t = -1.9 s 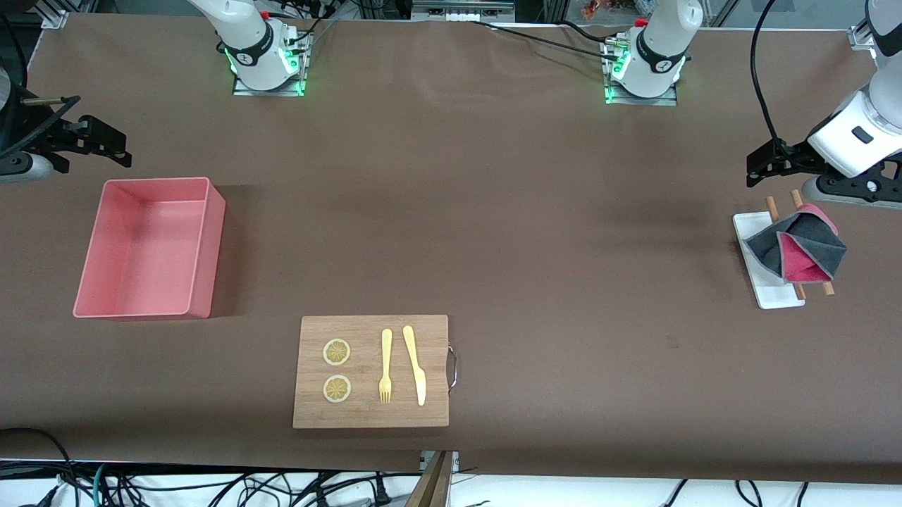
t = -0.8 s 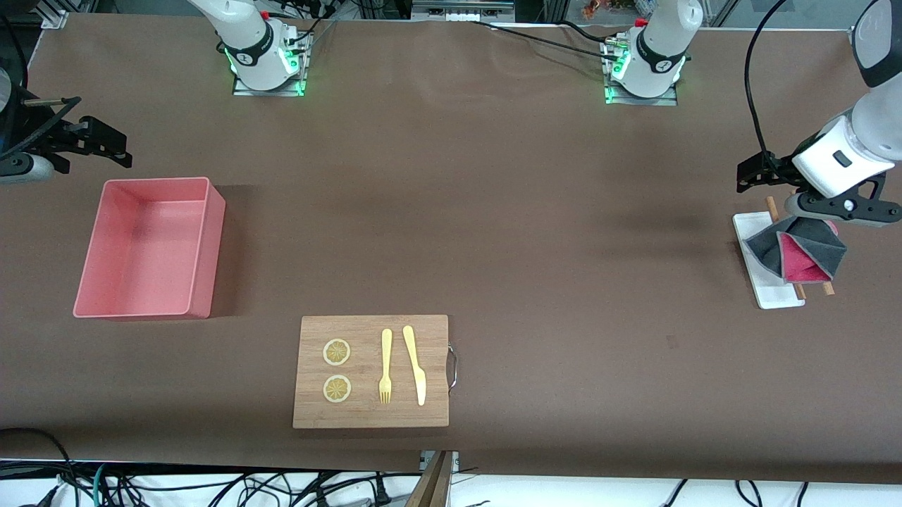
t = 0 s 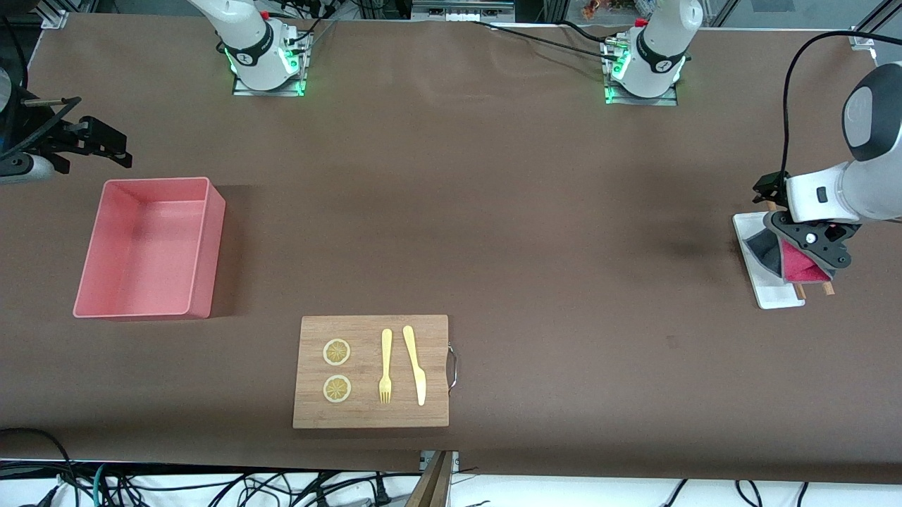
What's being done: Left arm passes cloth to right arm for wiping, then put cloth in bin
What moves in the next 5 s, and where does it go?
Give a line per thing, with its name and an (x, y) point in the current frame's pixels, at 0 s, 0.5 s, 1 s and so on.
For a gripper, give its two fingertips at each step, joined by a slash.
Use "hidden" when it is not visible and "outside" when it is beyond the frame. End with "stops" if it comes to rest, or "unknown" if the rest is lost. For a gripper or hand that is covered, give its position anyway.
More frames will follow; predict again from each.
pink and grey cloth: (798, 246) (798, 246) (798, 246) (798, 246) (796, 244) (791, 237) (679, 211) (532, 195) (411, 180) (380, 174) (376, 170)
robot's left gripper: (760, 199)/(802, 228) (800, 190)/(826, 228) (796, 192)/(813, 229) (798, 194)/(810, 224) (806, 214)/(806, 216) (829, 201)/(829, 202) (726, 171)/(726, 172) (540, 158)/(541, 158) (402, 137)/(403, 137) (344, 118)/(345, 118) (347, 124)/(348, 125)
robot's right gripper: (71, 168)/(127, 162) (70, 168)/(127, 162) (71, 168)/(128, 163) (71, 168)/(127, 163) (71, 168)/(128, 163) (71, 168)/(128, 163) (66, 171)/(123, 165) (101, 184)/(146, 150) (205, 225)/(218, 177) (262, 262)/(263, 213) (324, 246)/(321, 199)

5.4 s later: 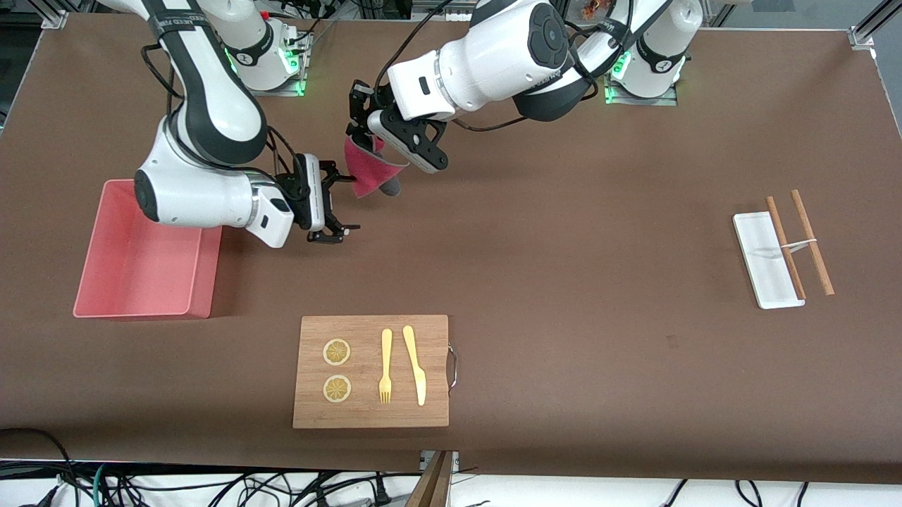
pink and grey cloth: (372, 168) (364, 174) (366, 172) (367, 172) (362, 175) (357, 178) (316, 196) (260, 219) (235, 220) (205, 213) (211, 217)
robot's left gripper: (349, 128)/(350, 128) (350, 128)/(350, 129) (350, 128)/(350, 129) (350, 128)/(350, 129) (350, 128)/(350, 129) (350, 128)/(350, 129) (338, 117)/(366, 138) (424, 144)/(467, 170) (600, 203)/(650, 224) (699, 192)/(756, 200) (698, 182)/(754, 189)
robot's right gripper: (356, 225)/(352, 182) (333, 215)/(324, 172) (340, 201)/(330, 159) (371, 206)/(364, 165) (381, 199)/(377, 175) (357, 200)/(357, 199) (322, 204)/(322, 203) (257, 212)/(257, 211) (229, 207)/(230, 207) (185, 197)/(186, 197) (191, 196)/(192, 196)

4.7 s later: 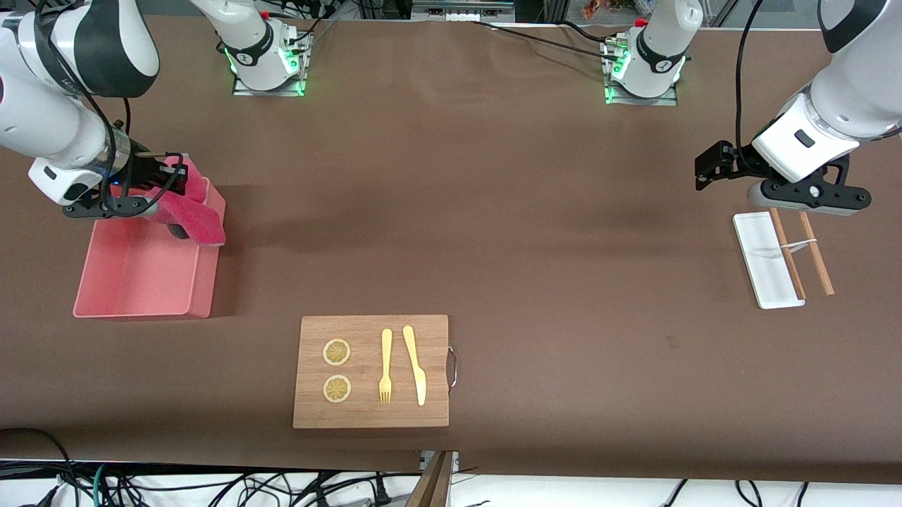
pink and grey cloth: (190, 208) (226, 223) (260, 245) (288, 249) (350, 250) (340, 252) (319, 254) (282, 248) (228, 233) (165, 214) (118, 212)
robot's left gripper: (700, 185)/(756, 192) (694, 170)/(751, 179) (666, 152)/(724, 165) (682, 156)/(740, 168) (695, 161)/(754, 170) stops
robot's right gripper: (180, 191)/(181, 191) (214, 209)/(215, 209) (254, 233)/(255, 234) (295, 242)/(295, 242) (352, 239)/(352, 240) (387, 241)/(388, 242) (334, 245)/(335, 246) (263, 234)/(264, 234) (220, 225)/(221, 225) (155, 197)/(156, 197) (101, 188)/(102, 188)

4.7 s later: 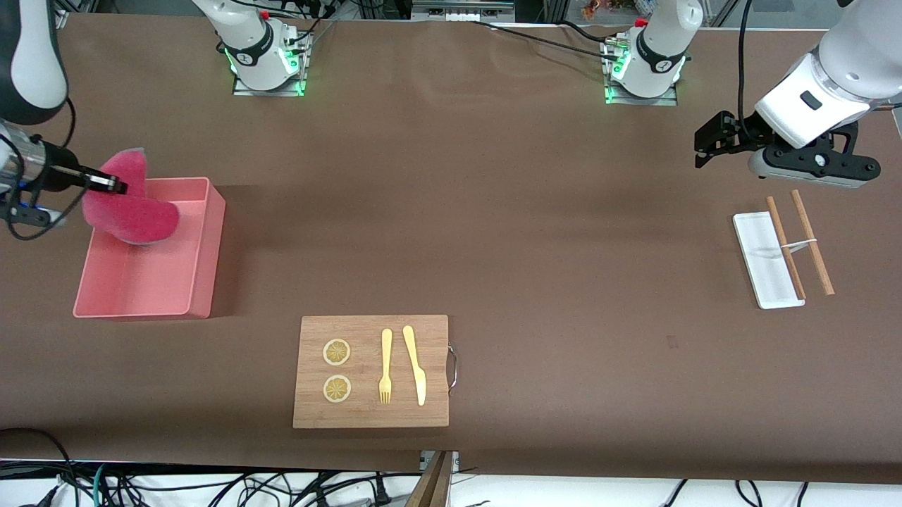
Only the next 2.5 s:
pink and grey cloth: (130, 204) (113, 217) (128, 229) (143, 241) (158, 254) (173, 267)
robot's left gripper: (699, 162)/(757, 171) (699, 162)/(757, 171) (699, 162)/(757, 171) (699, 162)/(757, 171) (720, 170)/(779, 177) (718, 171)/(777, 178)
robot's right gripper: (124, 189)/(125, 189) (106, 202)/(107, 202) (119, 217)/(120, 217) (116, 219)/(134, 219) (78, 199)/(125, 200) (70, 165)/(121, 169)

